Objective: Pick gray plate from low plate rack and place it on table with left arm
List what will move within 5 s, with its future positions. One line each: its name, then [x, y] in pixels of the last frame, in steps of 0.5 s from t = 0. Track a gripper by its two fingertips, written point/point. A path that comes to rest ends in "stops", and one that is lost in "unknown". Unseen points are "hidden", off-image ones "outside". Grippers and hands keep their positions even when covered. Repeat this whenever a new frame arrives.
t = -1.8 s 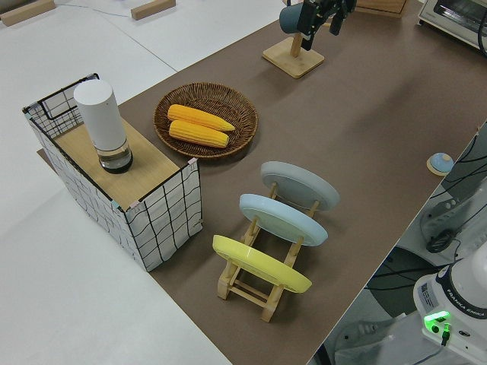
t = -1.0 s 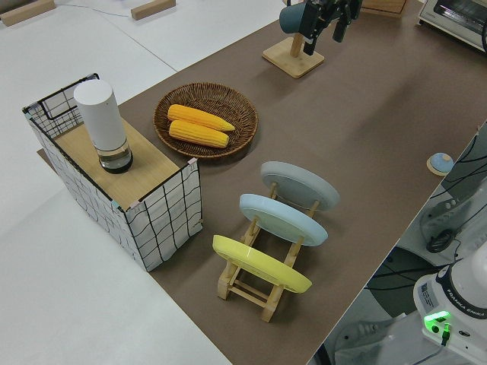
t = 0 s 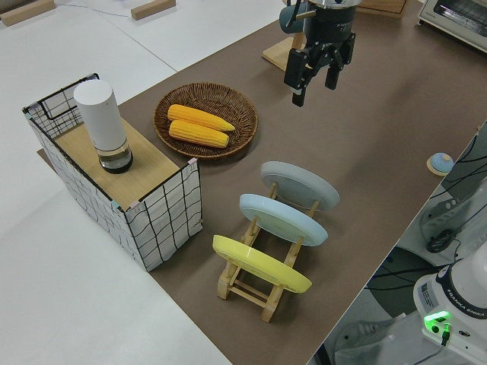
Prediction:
gray plate: [300, 186] [300, 186] [300, 186] [300, 186] [300, 186] [300, 186] [300, 186] [301, 184] [304, 182] [311, 173] [329, 151]
robot's left gripper: [327, 88]/[297, 103] [323, 112]/[294, 128] [314, 133]/[286, 150] [310, 148]/[281, 163] [307, 156]/[279, 171] [302, 167]/[275, 183] [300, 170]/[277, 184] [289, 177]/[287, 179] [290, 177]/[287, 178] [294, 166]/[291, 167] [312, 135]/[310, 136]

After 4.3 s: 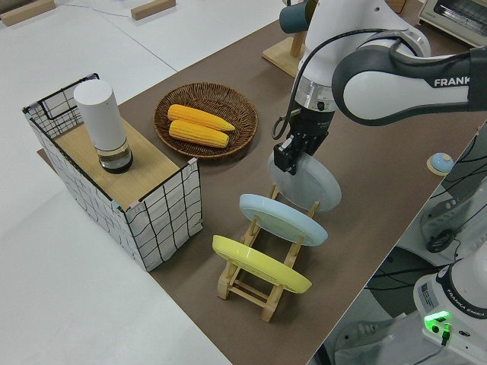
gray plate: [305, 180] [323, 159] [341, 137] [365, 125] [380, 118] hidden hidden hidden [369, 151] [366, 155] [362, 158]
robot's left gripper: [292, 173]/[289, 174] [305, 143]/[302, 144] [325, 127]/[323, 128] [350, 115]/[347, 117] [360, 116]/[358, 118] [352, 133]/[350, 135] [345, 157]/[344, 160] [344, 158]/[342, 160] [352, 150]/[350, 152] [348, 156]/[346, 158] [349, 156]/[346, 160]

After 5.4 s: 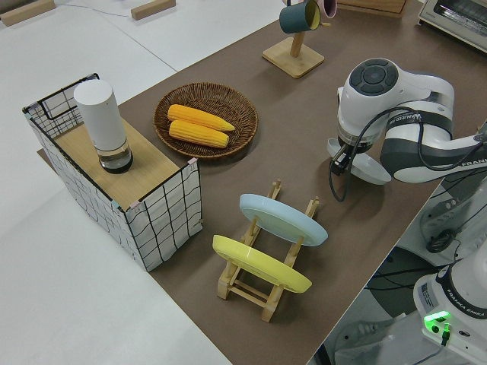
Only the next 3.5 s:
robot's left gripper: [357, 148]/[340, 169] [355, 139]/[333, 163] [350, 120]/[325, 142] [366, 81]/[340, 102] [378, 48]/[353, 68] [374, 53]/[349, 71] [372, 59]/[345, 74] [365, 59]/[338, 74]

